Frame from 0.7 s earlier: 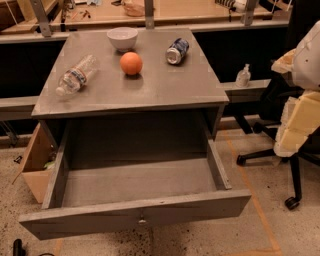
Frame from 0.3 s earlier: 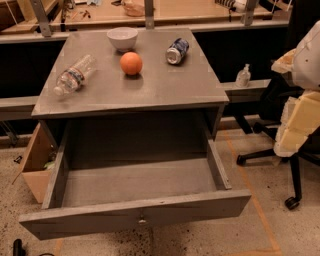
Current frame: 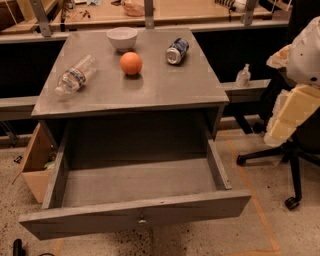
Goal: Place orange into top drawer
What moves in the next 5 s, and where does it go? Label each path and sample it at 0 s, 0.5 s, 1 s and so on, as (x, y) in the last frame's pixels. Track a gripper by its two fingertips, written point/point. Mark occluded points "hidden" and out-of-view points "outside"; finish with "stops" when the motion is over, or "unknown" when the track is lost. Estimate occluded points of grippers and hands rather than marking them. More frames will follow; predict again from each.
orange: (131, 63) (131, 63) (131, 63) (131, 63) (131, 63) (131, 63) (131, 63) (131, 63) (131, 63) (130, 63) (136, 56)
robot gripper with yellow fingers: (270, 142)/(268, 63) (237, 121)/(246, 58) (208, 103)/(226, 53) (186, 91)/(209, 48) (174, 86)/(196, 43) (161, 81)/(184, 42) (141, 79)/(167, 44) (127, 78)/(150, 47) (123, 74)/(137, 53) (121, 71)/(127, 57) (127, 65)/(133, 50)

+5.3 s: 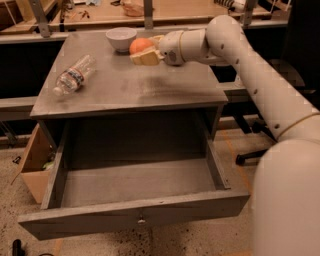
orange: (142, 50) (152, 68) (154, 80) (152, 91) (147, 115) (144, 130) (143, 142) (143, 155) (145, 167) (145, 179) (148, 185)
robot gripper with yellow fingers: (133, 59)/(139, 42) (144, 80)/(150, 60) (146, 92)/(152, 71) (144, 103)/(149, 82) (138, 127)/(143, 106) (135, 142)/(140, 122) (135, 155)/(140, 135) (136, 168)/(140, 148) (138, 182)/(142, 161) (140, 192)/(148, 160) (150, 181)/(157, 153)

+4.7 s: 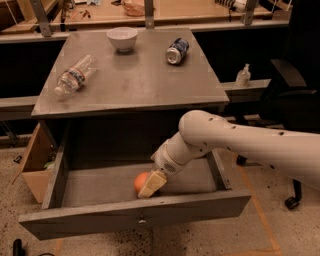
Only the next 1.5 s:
orange: (146, 184) (150, 186) (154, 188) (157, 190)
robot gripper with yellow fingers: (141, 196)/(150, 159) (154, 174)/(160, 149) (168, 152)/(171, 139) (177, 137)/(178, 133)

